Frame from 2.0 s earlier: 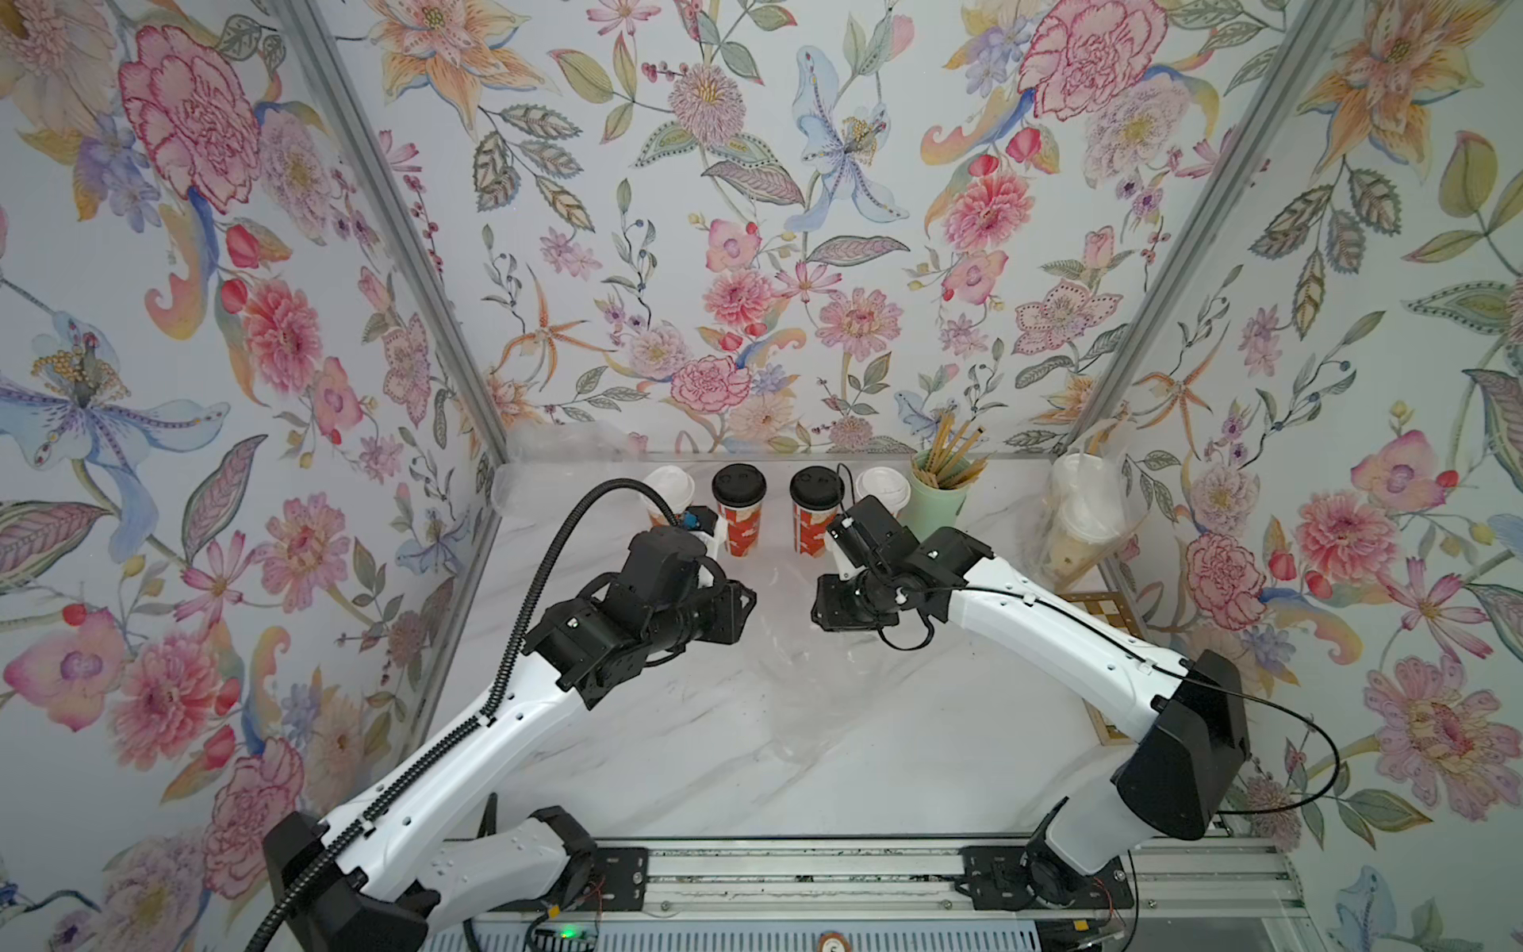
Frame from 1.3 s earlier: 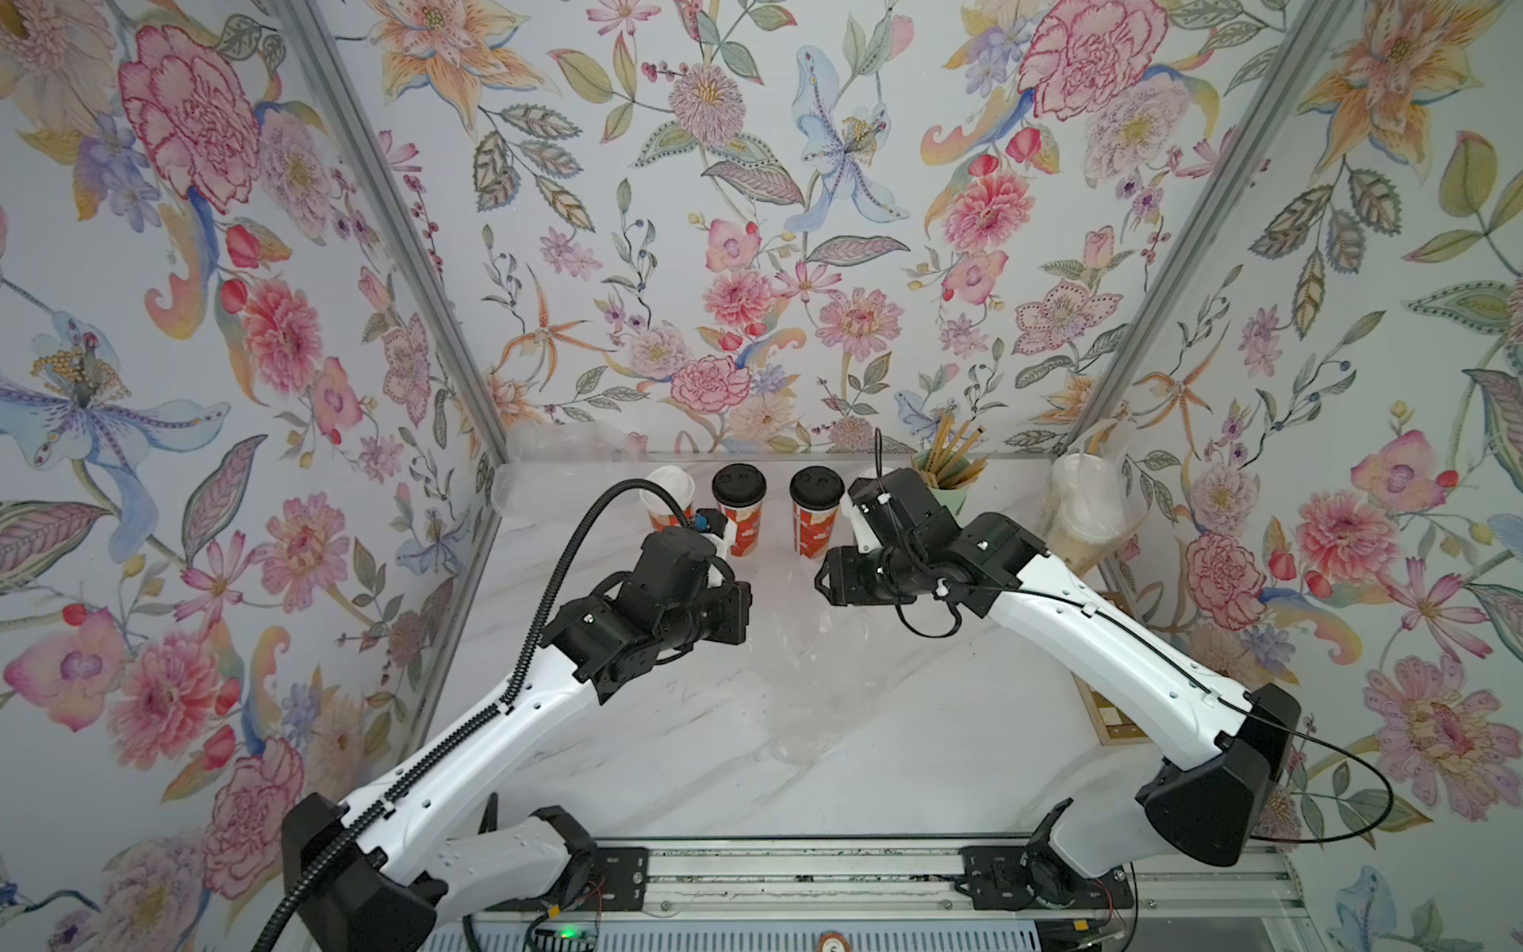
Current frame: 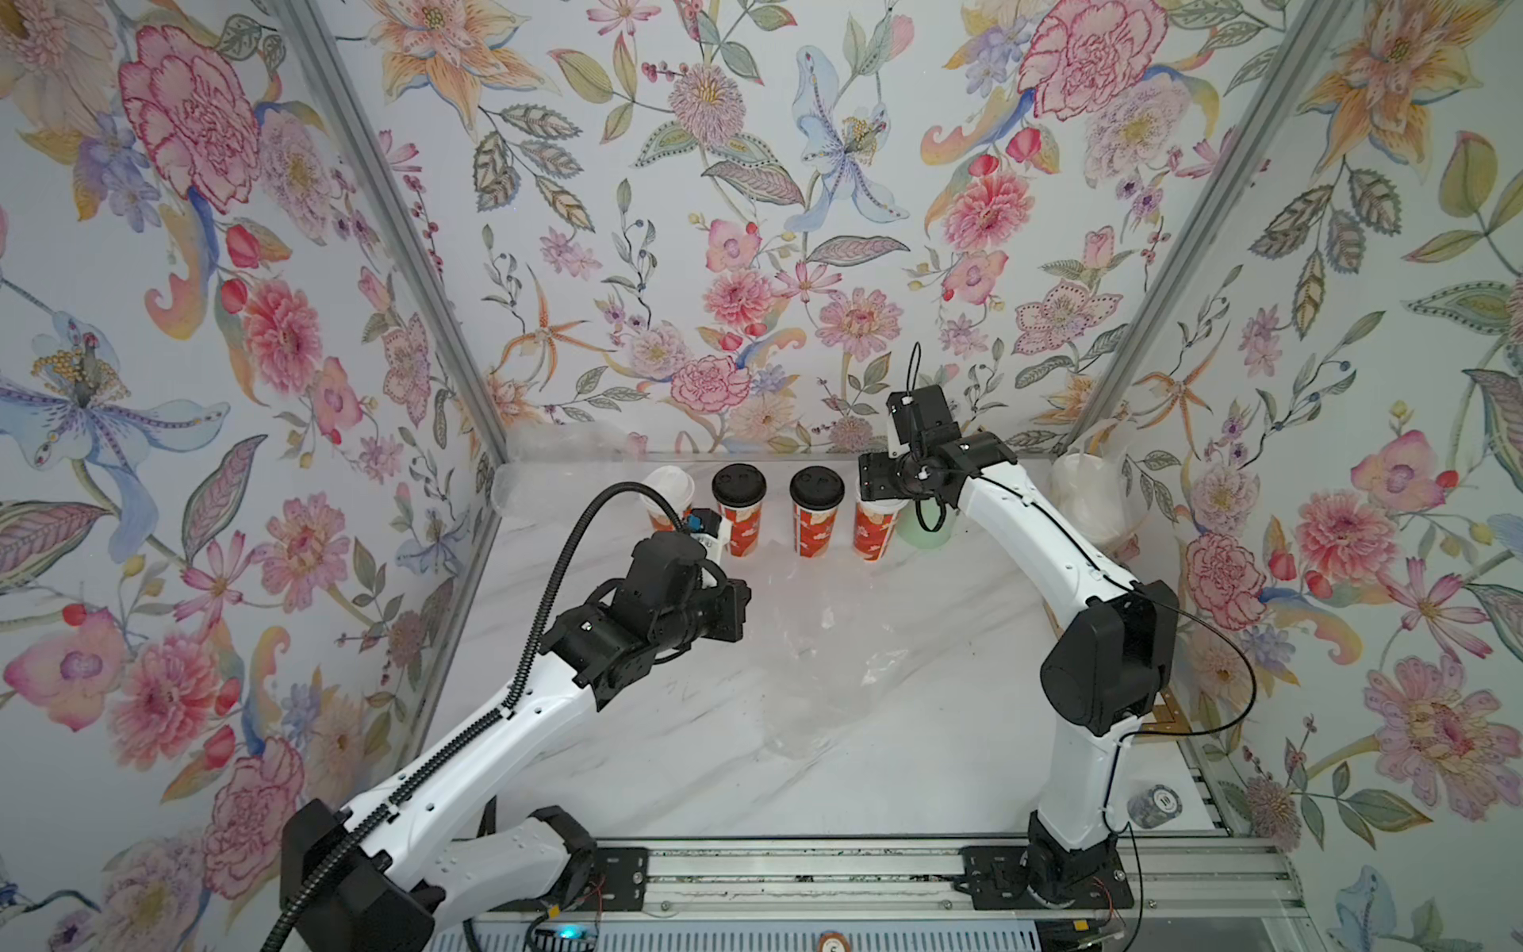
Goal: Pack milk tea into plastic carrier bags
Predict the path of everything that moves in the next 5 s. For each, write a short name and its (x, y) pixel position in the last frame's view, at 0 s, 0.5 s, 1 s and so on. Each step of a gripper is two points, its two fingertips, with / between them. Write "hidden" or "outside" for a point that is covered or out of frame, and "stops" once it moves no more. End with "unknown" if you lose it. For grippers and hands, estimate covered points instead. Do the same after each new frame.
red milk tea cup with white lid: (878, 512) (878, 512) (878, 512) (878, 512) (879, 499) (863, 490) (825, 516) (812, 548) (805, 570) (811, 578) (821, 583)
robot's left gripper: (748, 593)/(749, 593) (747, 594)/(747, 594) (747, 594)/(747, 594) (747, 593)/(747, 593) (746, 594)/(746, 594) (745, 595)/(745, 595) (745, 598)/(745, 598) (746, 597)/(746, 597) (756, 590)/(756, 590) (760, 563)/(760, 563) (753, 563)/(753, 563)
robot's right gripper: (863, 476)/(907, 473) (864, 481)/(907, 477) (860, 480)/(903, 477) (862, 479)/(902, 476) (866, 473)/(904, 470) (863, 462)/(906, 455) (820, 495)/(864, 479) (804, 530)/(848, 513) (792, 549)/(833, 535) (796, 560)/(836, 547) (797, 568)/(837, 557)

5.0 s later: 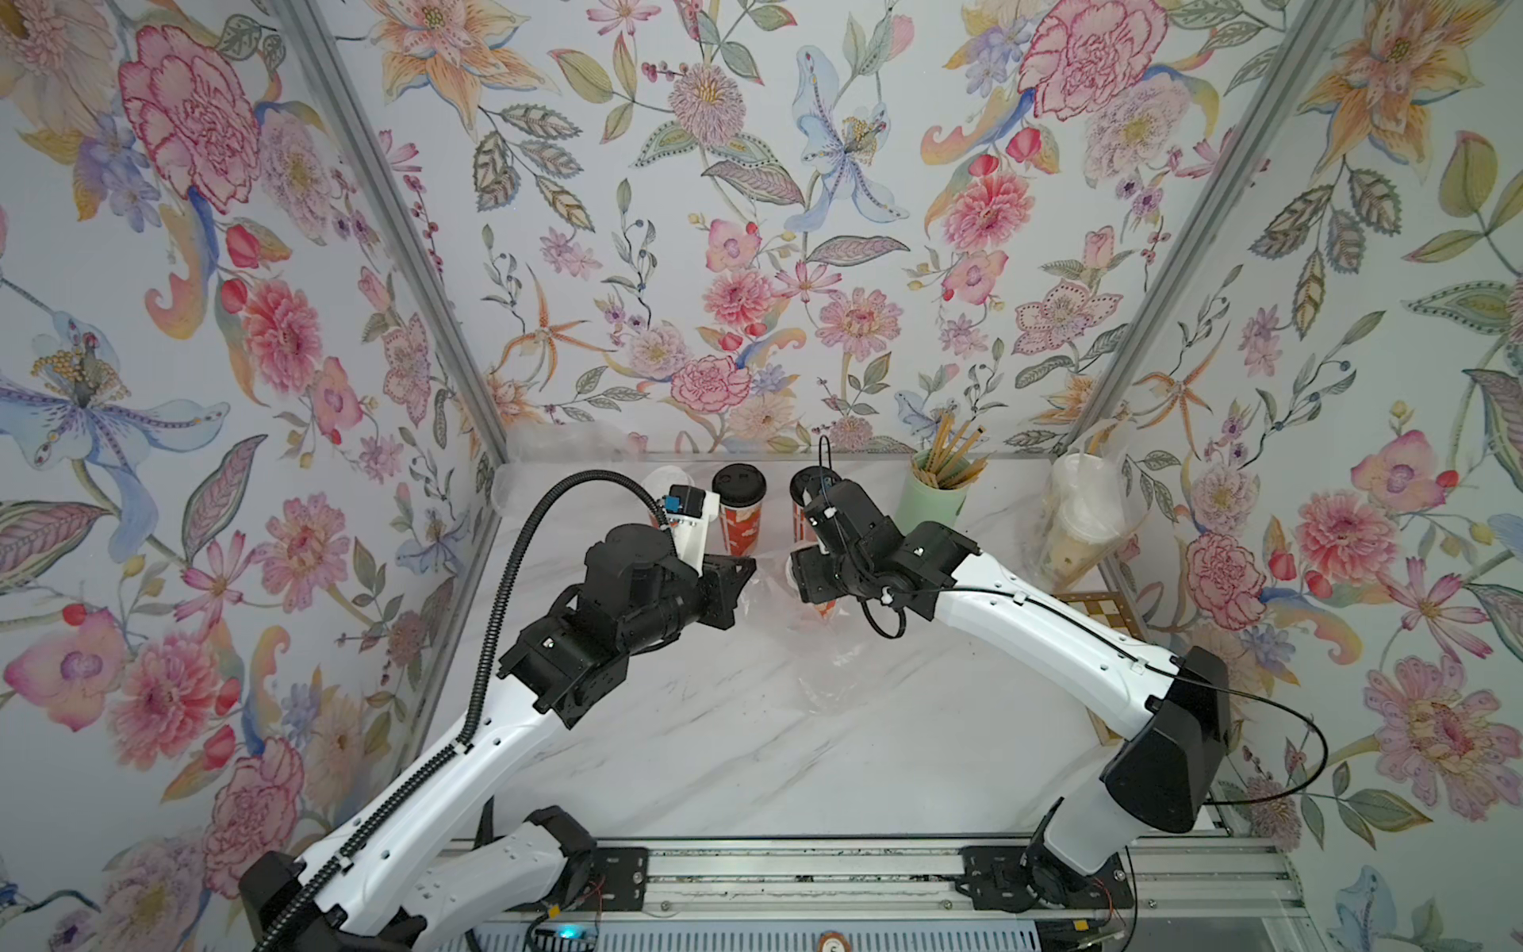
robot's left gripper: (753, 563)/(753, 563) (756, 586)/(757, 586) (753, 595)/(756, 596) (717, 553)/(744, 556) (673, 504)/(714, 508) (642, 473)/(692, 477) stops
robot's right gripper: (797, 568)/(837, 557) (798, 582)/(845, 571) (796, 546)/(848, 538) (820, 525)/(870, 519) (875, 552)/(922, 547) (887, 577)/(931, 573) stops

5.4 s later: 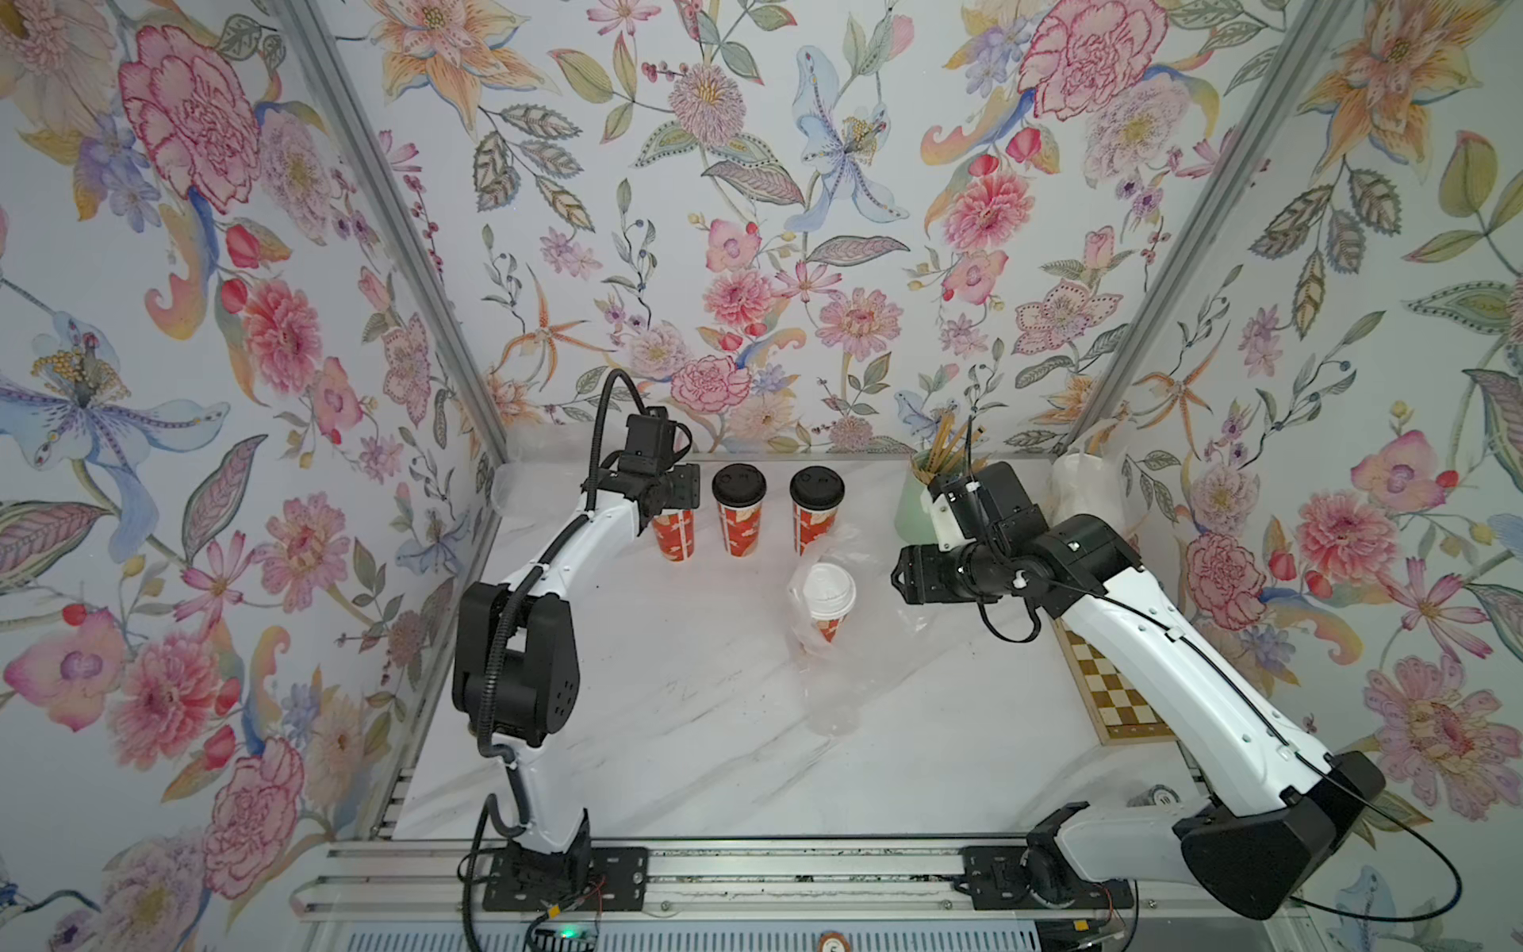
red milk tea cup with white lid: (673, 512) (673, 512) (669, 516) (713, 496) (758, 476) (807, 459) (853, 534) (875, 581) stops
robot's left gripper: (643, 481)/(688, 481) (645, 481)/(684, 481) (645, 480)/(684, 481) (655, 446)/(697, 449) (703, 413)/(751, 422) (770, 412)/(822, 432) (842, 470)/(891, 497) (862, 537)/(905, 563) stops
robot's right gripper: (893, 578)/(934, 575) (894, 578)/(934, 575) (894, 577)/(934, 575) (894, 577)/(934, 575) (899, 574)/(940, 572) (904, 573)/(944, 572) (912, 599)/(945, 599) (924, 611)/(924, 611) (916, 607)/(935, 607) (921, 629)/(952, 629) (932, 638)/(974, 635)

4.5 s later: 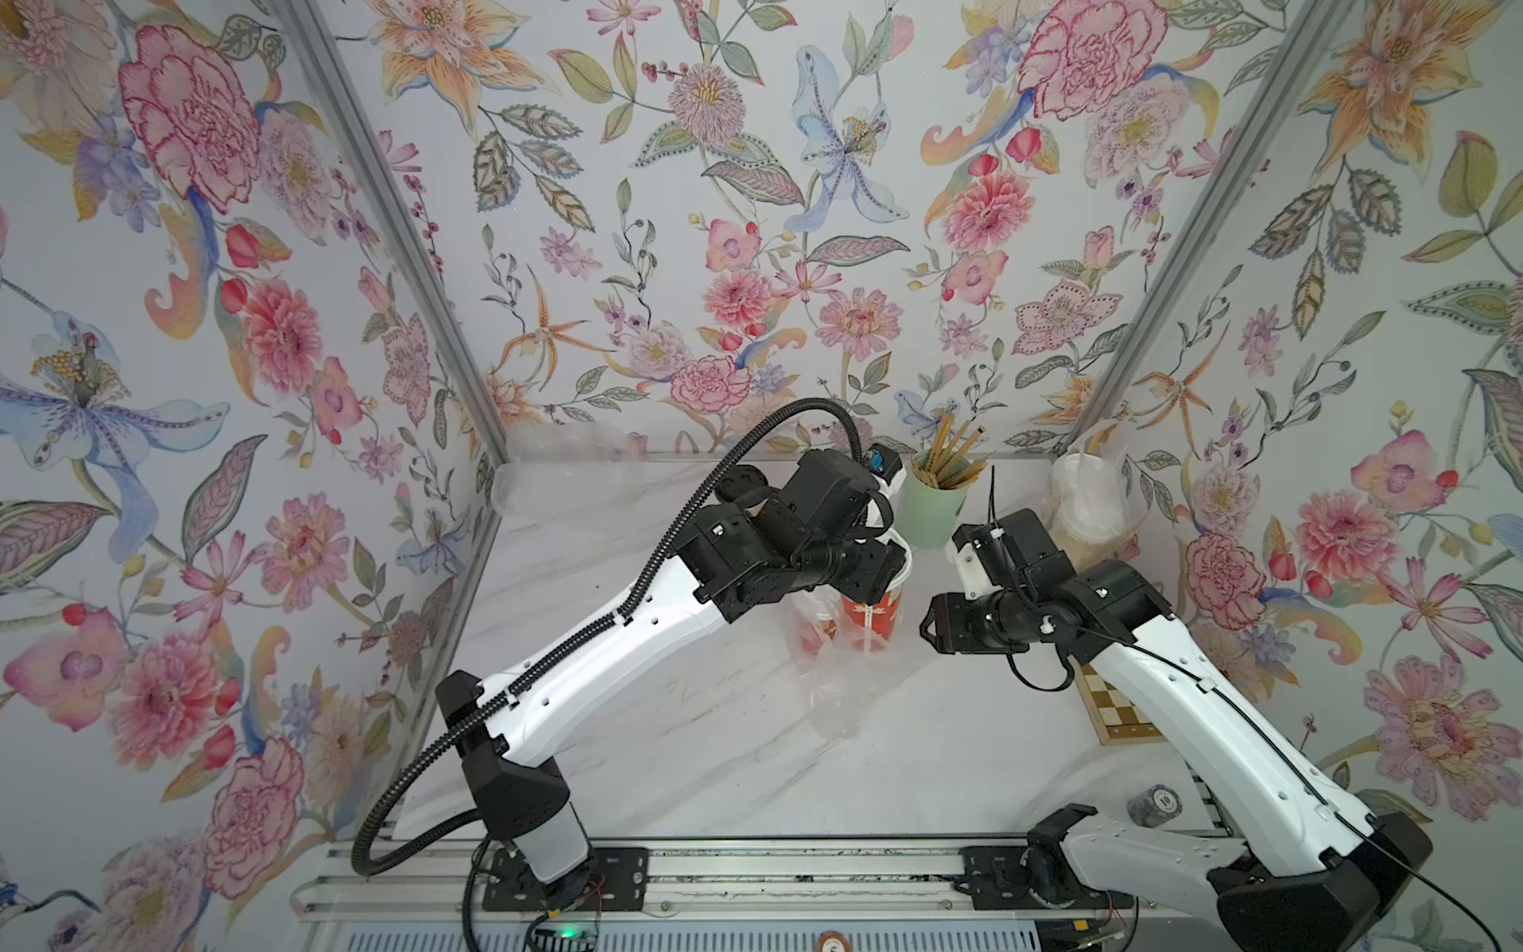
red milk tea cup with white lid: (873, 593) (873, 593) (875, 596) (884, 615) (887, 608) (877, 633) (870, 669) (864, 680) stops
robot's left gripper: (857, 536)/(901, 562) (857, 534)/(901, 560) (860, 537)/(904, 564) (869, 559)/(912, 590) (870, 548)/(914, 577) (867, 575)/(909, 604) (868, 622)/(903, 655) (861, 628)/(897, 668) (870, 587)/(918, 634) (807, 568)/(862, 594) (799, 588)/(809, 590)
robot's right gripper: (920, 628)/(952, 628) (932, 636)/(974, 634) (934, 634)/(935, 634) (922, 624)/(922, 624) (917, 625)/(917, 625) (918, 623)/(918, 623) (915, 620)/(915, 620) (914, 618)/(914, 618) (903, 600)/(929, 599) (914, 544)/(949, 545) (948, 464)/(973, 466)

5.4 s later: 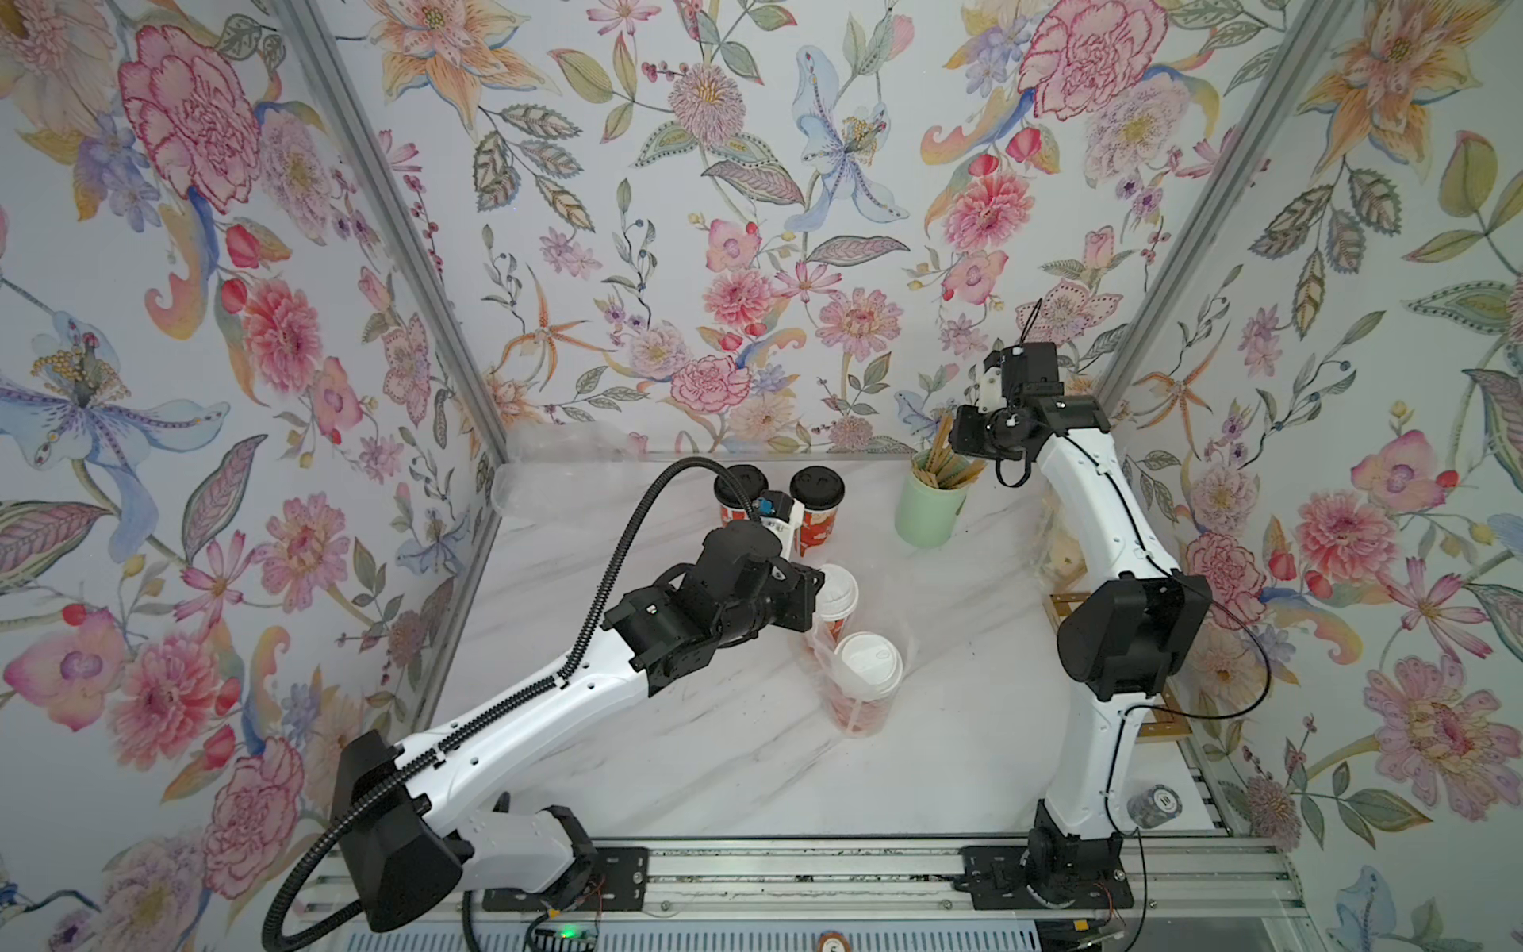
brown paper-wrapped straw: (938, 459) (938, 459) (938, 459) (940, 454) (937, 452) (913, 464) (888, 476) (852, 492) (825, 513) (816, 547) (813, 590)
robot's left gripper: (814, 576)/(822, 577) (815, 575)/(823, 577) (815, 575)/(823, 577) (814, 577)/(822, 579) (807, 574)/(826, 577) (799, 571)/(823, 576) (785, 564)/(817, 571) (799, 552)/(803, 553) stops
robot's right gripper: (951, 432)/(966, 435) (955, 429)/(966, 432) (954, 426)/(964, 429) (953, 424)/(955, 425) (973, 400)/(973, 400) (1001, 360)/(1001, 360) (940, 400)/(940, 400) (871, 455)/(871, 455) (837, 464)/(837, 464) (818, 505)/(818, 505) (801, 551)/(801, 551)

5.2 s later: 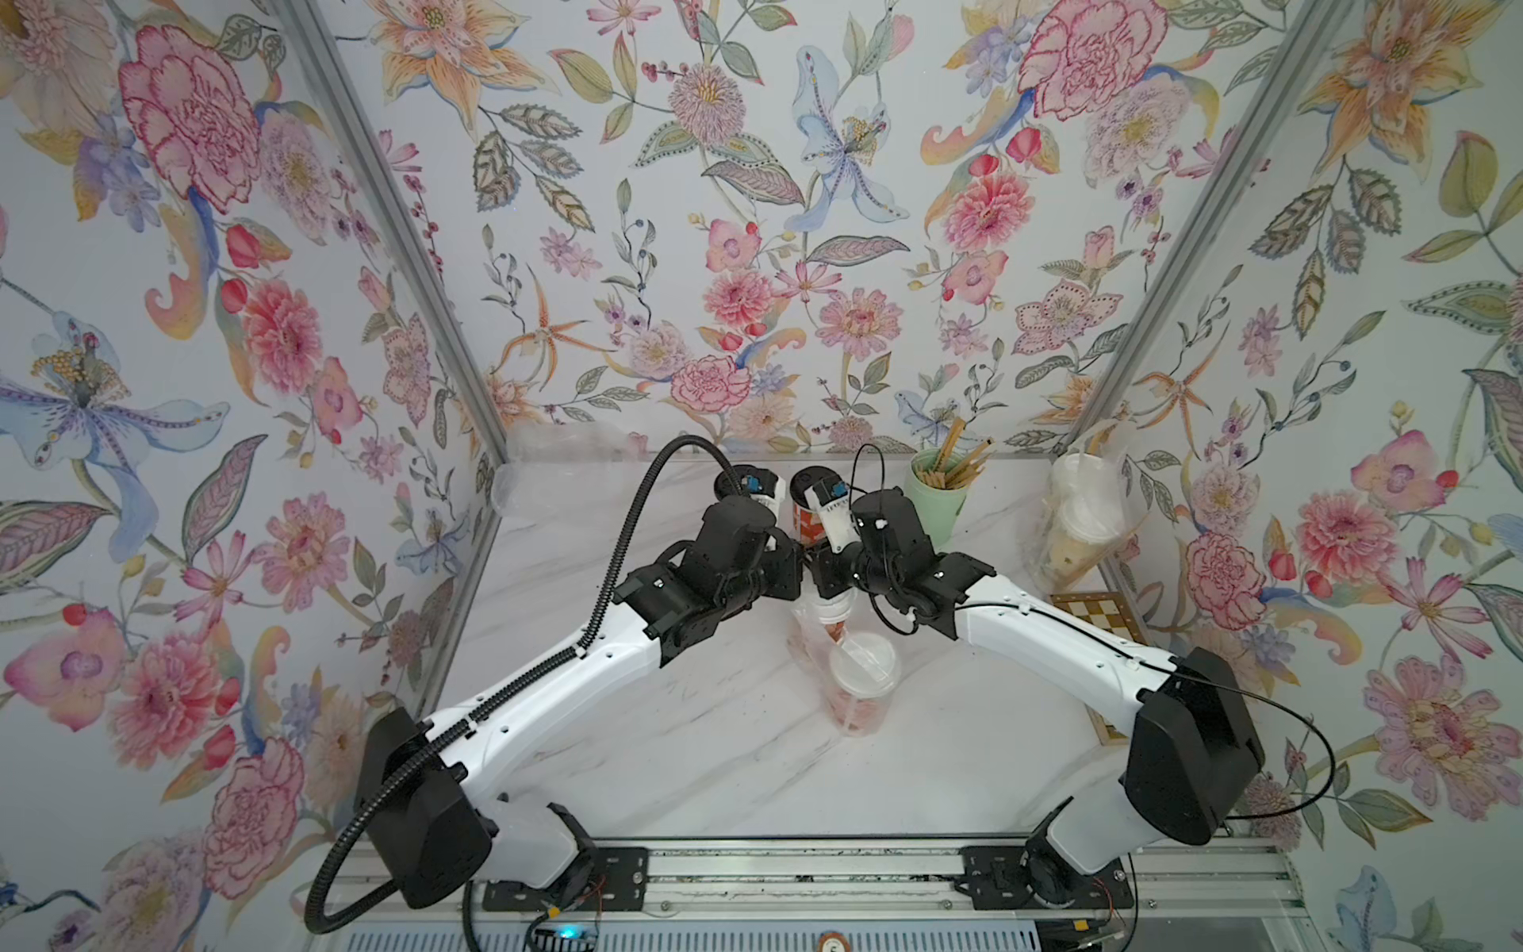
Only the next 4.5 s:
robot's left gripper: (790, 547)/(801, 548) (781, 571)/(813, 577) (783, 599)/(817, 608) stops
robot's right gripper: (799, 551)/(806, 547) (848, 488)/(866, 481) (959, 451)/(974, 453) (963, 433)/(973, 436) (956, 428)/(963, 431) (948, 426)/(955, 428) (939, 426)/(946, 428) (957, 418)/(962, 419) (940, 408)/(952, 411) (943, 419)/(951, 421)

